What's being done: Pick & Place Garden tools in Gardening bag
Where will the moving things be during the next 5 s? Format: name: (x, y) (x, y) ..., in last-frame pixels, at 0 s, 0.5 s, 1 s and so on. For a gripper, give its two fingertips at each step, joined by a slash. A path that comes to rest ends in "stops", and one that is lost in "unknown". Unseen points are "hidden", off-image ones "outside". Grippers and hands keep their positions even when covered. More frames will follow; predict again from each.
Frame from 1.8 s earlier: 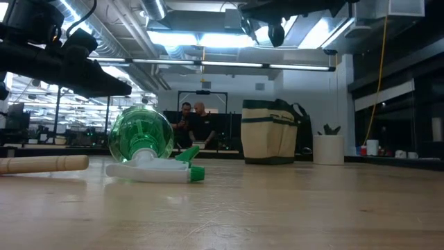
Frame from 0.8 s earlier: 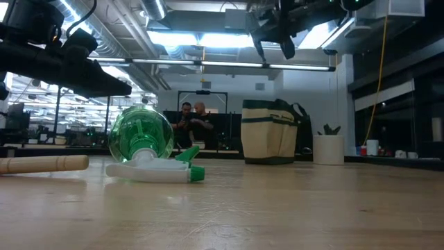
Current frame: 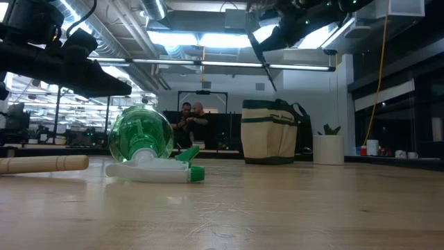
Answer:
black garden tool: (262, 61) (260, 92) (266, 97) (268, 100) (271, 97) (273, 96) (259, 107) hidden hidden hidden hidden
robot's right gripper: (257, 42)/(257, 43) (253, 76)/(253, 76) (258, 82)/(259, 82) (258, 82)/(259, 83) (260, 77)/(262, 78) (262, 73)/(264, 75) (262, 71)/(266, 76) (261, 71)/(266, 76) (258, 60)/(261, 67) (249, 41)/(251, 50) (246, 16)/(245, 27)

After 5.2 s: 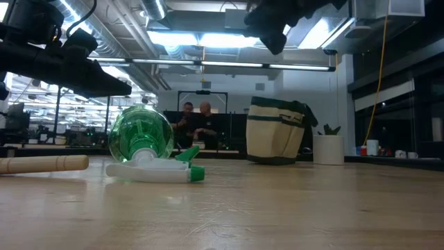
green spray bottle: (148, 147) (148, 147) (148, 147) (148, 147) (148, 147) (146, 146) (150, 146) (142, 143) (142, 92) (169, 31) (211, 3)
robot's right gripper: (246, 7)/(245, 19) outside/(238, 1) (184, 10)/(194, 32) (182, 82)/(197, 100) (194, 108)/(209, 123) (187, 123)/(202, 137) (179, 141)/(194, 155) (185, 147)/(188, 151) (184, 105)/(187, 108) (197, 38)/(198, 41) outside

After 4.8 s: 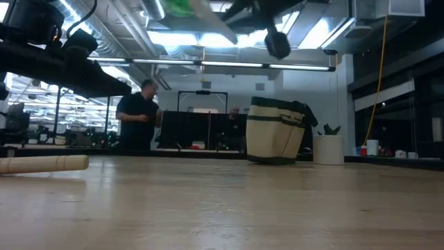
green spray bottle: (194, 4) (236, 1) hidden hidden hidden (288, 54) (293, 84) (285, 95) (283, 98) (280, 101) (277, 104)
robot's right gripper: (216, 11)/(217, 14) outside outside outside (288, 18)/(288, 18) (304, 39)/(304, 38) (295, 58)/(295, 57) (283, 71)/(282, 70) (280, 77)/(279, 77) (279, 80)/(278, 79) (272, 79)/(269, 77)

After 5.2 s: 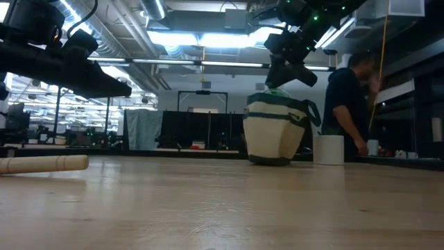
green spray bottle: (276, 106) (276, 104) (277, 107) (282, 117) (283, 118) (290, 120) (291, 119) (291, 118) stops
beige and green gardening bag: (276, 128) (276, 128) (279, 129) (292, 130) (293, 130) (296, 131) stops
robot's right gripper: (273, 80)/(269, 76) (272, 57)/(270, 56) (276, 71)/(276, 72) (278, 90)/(278, 91) (285, 60)/(285, 61) (290, 102)/(290, 103) (290, 74)/(290, 76) (284, 82)/(285, 83) (293, 108)/(294, 110) (292, 84)/(293, 85) (285, 45)/(285, 48)

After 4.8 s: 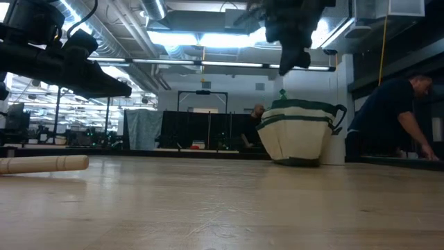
robot's left gripper: (130, 94)/(130, 92) (130, 94)/(130, 92) (130, 94)/(130, 92) (130, 94)/(130, 92) (130, 94)/(130, 92) (130, 95)/(131, 93) (132, 87)/(134, 77) (135, 76)/(136, 65) (152, 56)/(153, 46) (174, 56)/(177, 45) (191, 36)/(194, 22)
robot's right gripper: (284, 61)/(285, 64) (296, 11)/(295, 15) outside outside outside outside outside outside (334, 3)/(331, 8) (359, 6)/(355, 11) (374, 13)/(369, 17)

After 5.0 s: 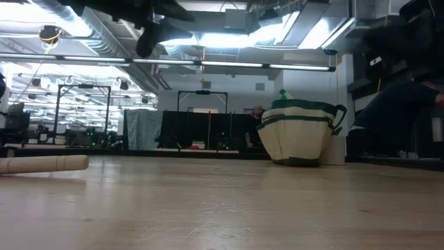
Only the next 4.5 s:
wooden-handled garden tool: (42, 165) (42, 165) (42, 165) (42, 165) (42, 165) (42, 165) (42, 165) (42, 165) (49, 162) (102, 151)
robot's left gripper: (191, 36)/(194, 22) (192, 44)/(194, 28) (175, 58)/(175, 41) (90, 75)/(80, 52) (58, 115)/(41, 103) (57, 160)/(40, 155) (52, 170)/(38, 169) (49, 170)/(43, 169) (59, 168)/(54, 166) (129, 151)/(128, 149)
robot's right gripper: (374, 13)/(369, 17) (367, 30)/(363, 33) (371, 39)/(367, 42) (369, 45)/(364, 48) stops

